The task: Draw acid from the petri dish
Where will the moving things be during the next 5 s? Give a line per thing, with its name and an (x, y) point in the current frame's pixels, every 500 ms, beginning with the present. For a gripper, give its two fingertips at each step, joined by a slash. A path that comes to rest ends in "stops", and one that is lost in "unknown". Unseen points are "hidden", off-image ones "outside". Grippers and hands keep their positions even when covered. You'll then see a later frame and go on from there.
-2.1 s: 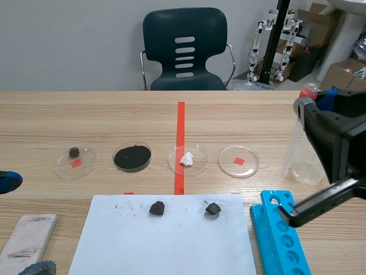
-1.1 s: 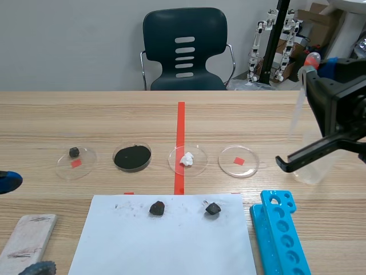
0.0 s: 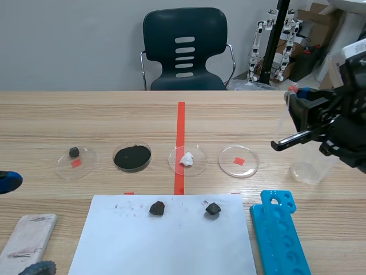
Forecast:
clear plastic dropper with red band: (285, 112) (271, 129) (265, 132) (259, 135) (256, 138) (256, 139) stops
robot's right gripper: (289, 100)/(290, 99) (273, 119)/(274, 119) (260, 121)/(261, 121) (258, 126)/(259, 125) (259, 126)/(260, 126) (259, 130)/(260, 130) stops

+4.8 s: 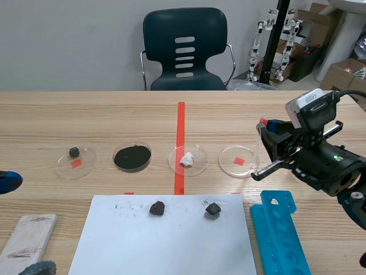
clear plastic dropper with red band: (257, 140) (257, 140) (258, 140) (258, 140) (258, 140) (258, 140) (259, 139) (259, 129) (259, 116) (256, 112) (252, 112)
robot's right gripper: (259, 130)/(262, 128) (259, 130)/(262, 128) (260, 130)/(263, 128) (260, 129)/(263, 128) (260, 129)/(263, 128) (260, 130)/(264, 127) (260, 130)/(264, 127) (261, 126)/(265, 124) (261, 99)/(266, 97) (257, 101)/(262, 98) (251, 98)/(257, 95)

